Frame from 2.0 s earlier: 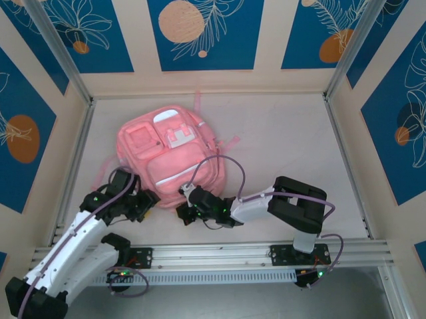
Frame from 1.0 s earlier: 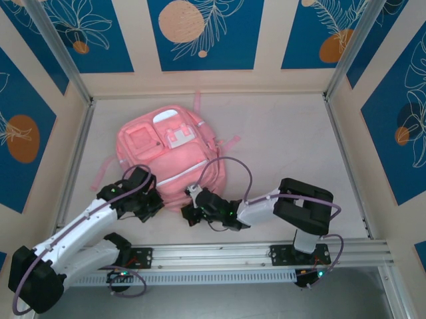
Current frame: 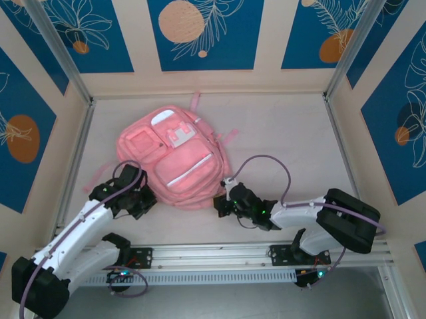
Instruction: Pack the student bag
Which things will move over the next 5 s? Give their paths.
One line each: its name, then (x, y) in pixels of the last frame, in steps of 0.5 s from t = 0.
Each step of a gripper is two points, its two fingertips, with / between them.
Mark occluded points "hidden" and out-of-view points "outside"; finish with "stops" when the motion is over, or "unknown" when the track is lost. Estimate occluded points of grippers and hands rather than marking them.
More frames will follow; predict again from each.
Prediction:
pink backpack: (174, 157) (174, 157) (172, 157) (172, 157) (171, 156) (170, 156) (166, 156) stops
robot's left gripper: (153, 204)/(153, 204) (152, 206)/(158, 200) (157, 200)/(166, 192) (163, 190)/(167, 188) (160, 186)/(160, 186) (158, 185)/(159, 184) (155, 204)/(165, 194) (156, 209)/(166, 199) (161, 202)/(166, 196) (158, 198)/(158, 198) (158, 198)/(158, 198)
robot's right gripper: (214, 198)/(214, 198) (210, 201)/(210, 201) (203, 204)/(204, 204) (202, 204)/(202, 204) (203, 203)/(203, 203) (206, 202)/(206, 202) (182, 208)/(182, 208) (179, 209)/(179, 209) (179, 209)/(179, 209) (181, 207)/(181, 207) (189, 202)/(190, 202)

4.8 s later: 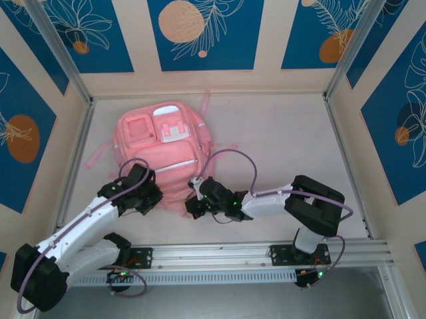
robot's left gripper: (158, 198)/(158, 198) (157, 197)/(157, 197) (161, 195)/(161, 195) (160, 197)/(160, 197) (134, 201)/(149, 194) (146, 215)/(159, 205) (153, 211)/(158, 207) (155, 207)/(155, 207) stops
robot's right gripper: (187, 203)/(187, 203) (195, 200)/(195, 200) (206, 196)/(206, 196) (204, 203)/(204, 202) (182, 214)/(182, 214) (177, 214)/(177, 214) (177, 213)/(177, 213) (179, 212)/(180, 212) (182, 210)/(182, 210) (178, 213)/(179, 212) (175, 216)/(179, 213)

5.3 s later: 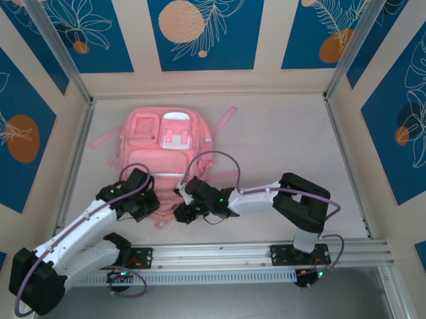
pink backpack: (164, 162) (164, 162) (164, 162) (164, 161) (164, 160) (165, 161) (165, 161) (166, 162) (168, 164) (172, 165) (173, 166)
robot's left gripper: (155, 207)/(155, 207) (154, 207)/(154, 207) (154, 206)/(154, 206) (155, 205)/(155, 205) (153, 199)/(153, 199) (152, 204)/(152, 204) (149, 205)/(149, 205) (149, 207)/(149, 207) (169, 212)/(169, 212) (190, 209)/(212, 215) (135, 164)/(163, 170)
robot's right gripper: (175, 215)/(177, 214) (178, 212)/(178, 212) (181, 211)/(181, 211) (183, 207)/(183, 207) (186, 198)/(186, 198) (199, 198)/(199, 198) (211, 186)/(211, 186) (220, 164)/(220, 164) (240, 166)/(240, 166) (243, 158)/(265, 161) (261, 147)/(286, 149)

